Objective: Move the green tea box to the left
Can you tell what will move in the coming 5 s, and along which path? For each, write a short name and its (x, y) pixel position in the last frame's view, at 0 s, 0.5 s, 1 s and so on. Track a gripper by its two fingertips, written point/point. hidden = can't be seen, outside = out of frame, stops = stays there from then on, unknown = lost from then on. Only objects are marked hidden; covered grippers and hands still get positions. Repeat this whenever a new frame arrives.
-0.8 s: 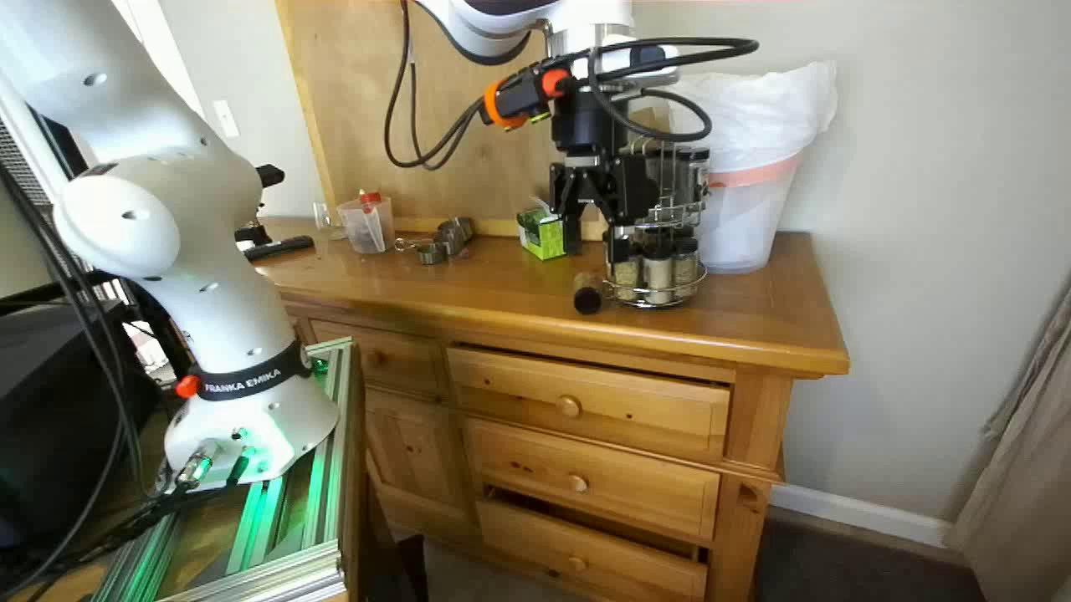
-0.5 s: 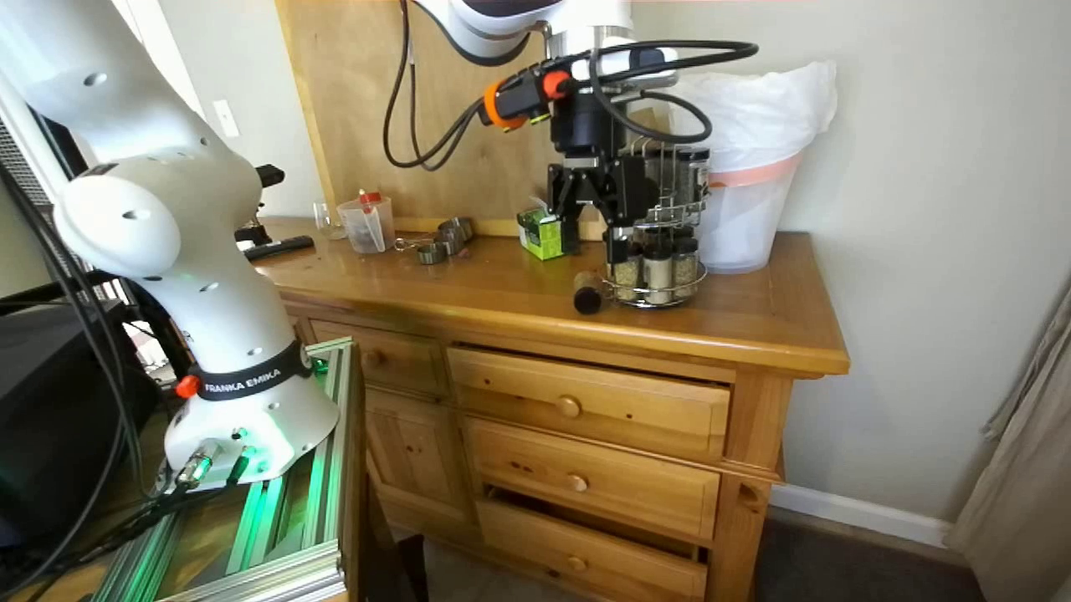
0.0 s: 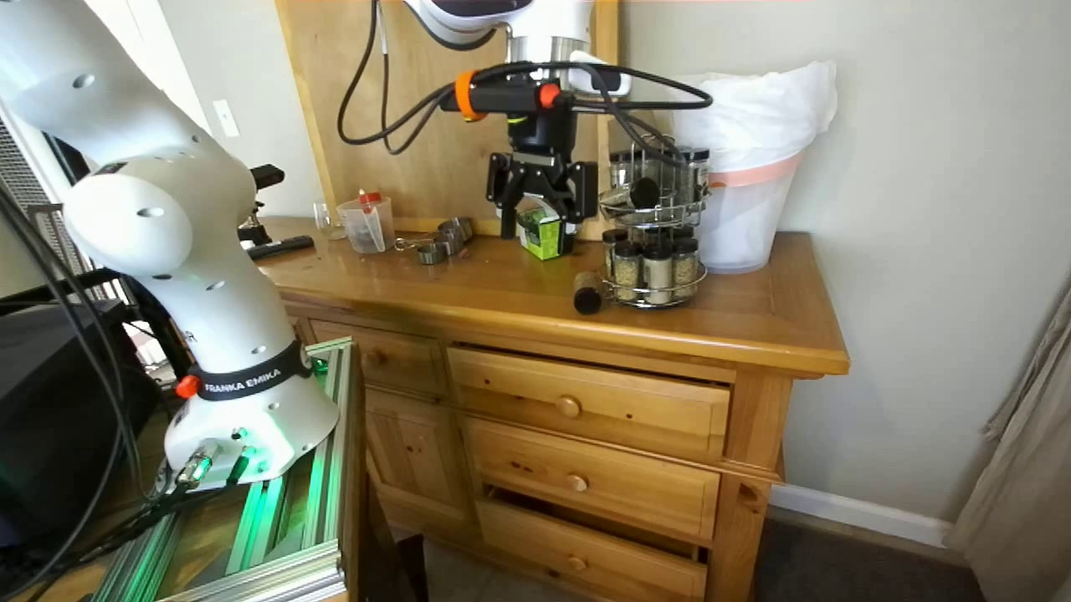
gripper: (564, 251)/(512, 239) (491, 202)/(445, 184) (482, 194)/(439, 176) (494, 182)/(464, 166) (524, 180)/(498, 172) (530, 185)/(504, 177) (539, 205)/(512, 194) (547, 220)/(521, 209) (554, 228)/(534, 218) (555, 227)/(548, 224) (552, 227)/(549, 225)

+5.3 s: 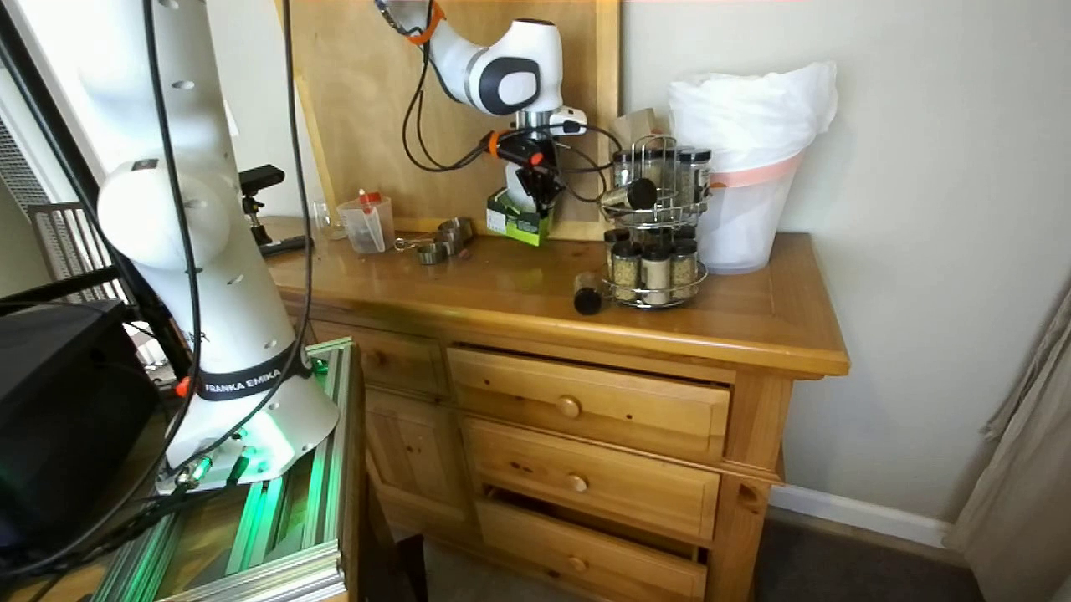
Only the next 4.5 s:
green tea box: (519, 214) (479, 202) (440, 190) (405, 184) (396, 196) (393, 207) (377, 226) (365, 239) (358, 241) (358, 248)
gripper: (543, 217)/(542, 217) (533, 201)/(532, 201) (491, 195)/(489, 195) (437, 187)/(435, 187) (433, 185)/(432, 185) (421, 205)/(420, 205) (395, 233)/(394, 233) (382, 234)/(381, 233) (378, 236)/(377, 236) (369, 235)/(366, 234)

